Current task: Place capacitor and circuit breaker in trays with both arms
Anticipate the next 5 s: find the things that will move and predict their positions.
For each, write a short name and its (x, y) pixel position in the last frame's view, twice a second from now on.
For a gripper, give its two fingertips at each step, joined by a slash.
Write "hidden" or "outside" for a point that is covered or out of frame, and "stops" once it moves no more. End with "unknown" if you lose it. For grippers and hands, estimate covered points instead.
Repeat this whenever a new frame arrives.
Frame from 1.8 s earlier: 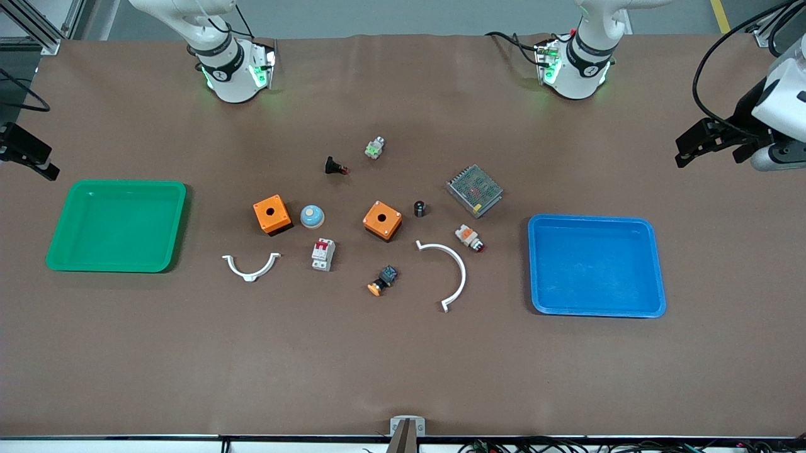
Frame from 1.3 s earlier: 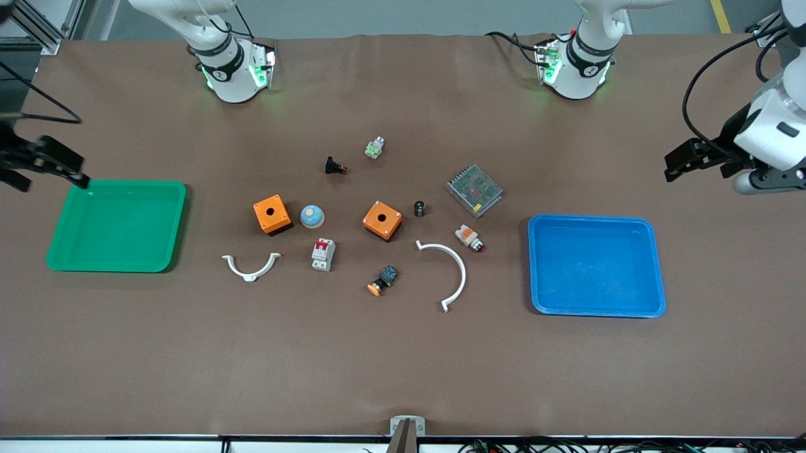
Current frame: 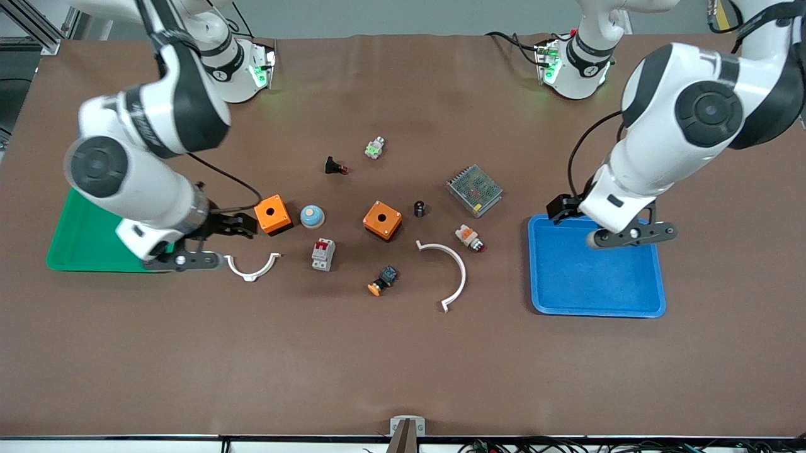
white circuit breaker with red switch: (324, 254) (324, 254) (324, 254) (324, 254) (290, 248) (253, 242) (191, 236) (108, 231) (92, 228) (105, 228) (111, 229)
robot's left gripper: (556, 221)/(600, 216) (519, 238)/(560, 231) (465, 255)/(497, 246) (438, 258)/(465, 250) (429, 257)/(454, 249) (422, 253)/(447, 246) (416, 252)/(441, 245) (414, 252)/(440, 245) (413, 241)/(438, 233) (415, 224)/(437, 215) (413, 217)/(434, 208)
robot's right gripper: (207, 236)/(250, 234) (262, 240)/(298, 241) (296, 242)/(330, 244) (305, 252)/(337, 254) (316, 254)/(329, 255) (297, 248)/(311, 250) (175, 233)/(191, 236) (79, 227)/(95, 228) (73, 227)/(88, 228) (96, 226)/(110, 226) (89, 226)/(114, 227)

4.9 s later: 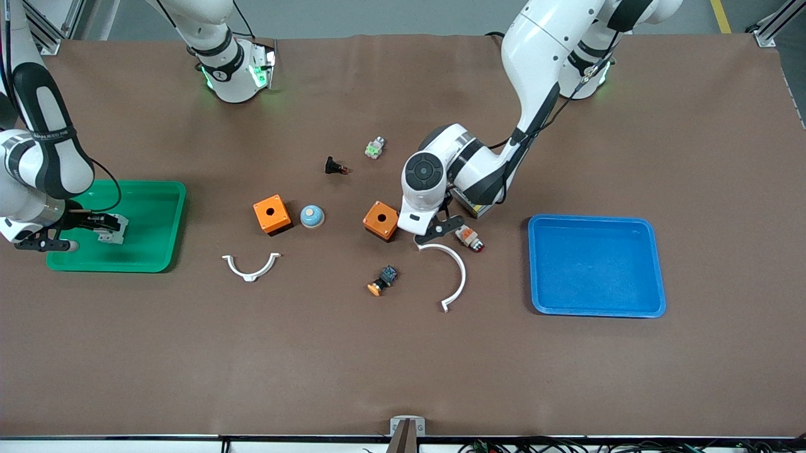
small black cylindrical capacitor: hidden hidden hidden hidden (451, 230) (520, 246) (601, 266) (661, 274) (681, 281) (700, 284) (725, 283)
robot's left gripper: (413, 219)/(434, 209) (409, 213)/(427, 205) (413, 211)/(423, 206) (412, 211)/(422, 206) (448, 226)/(458, 219) (526, 259)/(537, 250) (606, 274)/(617, 265) (660, 276)/(673, 269) (679, 284)/(695, 280) (701, 288)/(717, 286) (734, 283)/(750, 282)
robot's right gripper: (93, 226)/(115, 227) (50, 215)/(87, 217) (50, 192)/(92, 193) (76, 179)/(119, 183) (42, 168)/(89, 173) (28, 184)/(76, 190) (27, 198)/(74, 203) (24, 196)/(73, 202) (10, 193)/(60, 198) (8, 192)/(58, 198) outside/(42, 189)

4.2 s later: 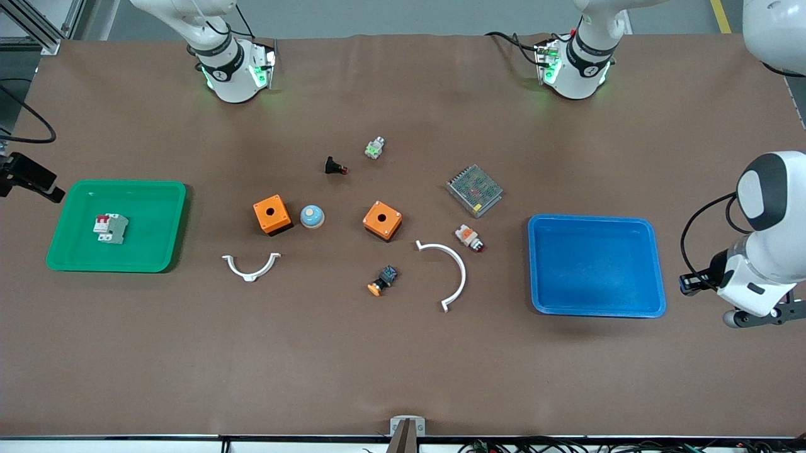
small black cylindrical capacitor: (686, 284) (712, 284) (737, 283) (723, 292) (709, 296) (665, 288) (633, 280) (612, 274) stops
robot's left gripper: (685, 288)/(701, 285) (722, 285)/(738, 284) (736, 287)/(753, 287) (723, 300)/(740, 301) (708, 302)/(725, 302) (663, 290)/(678, 291) (625, 285)/(638, 286) (610, 275)/(623, 276) (606, 278)/(637, 279) (655, 299)/(697, 298) (732, 274)/(784, 270)
robot's right gripper: (9, 192)/(59, 198) (2, 191)/(53, 197) outside/(39, 186) stops

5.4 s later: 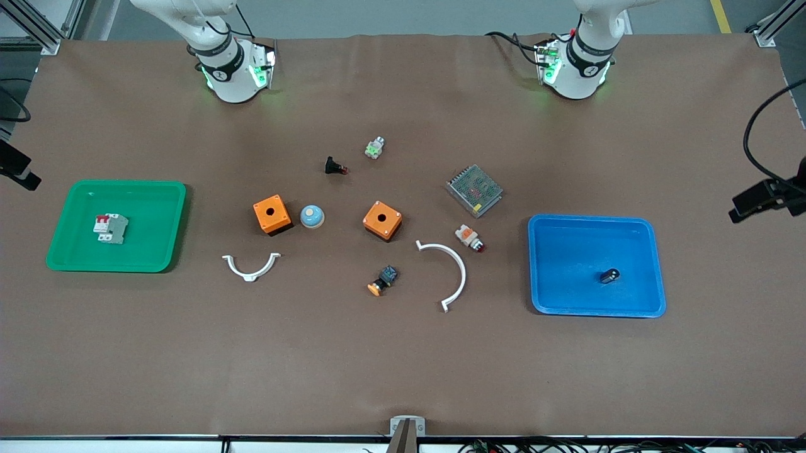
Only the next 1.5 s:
robot's left gripper: (734, 220)/(788, 213) (695, 181)/(746, 175) (680, 166)/(730, 160) (682, 165)/(733, 159)

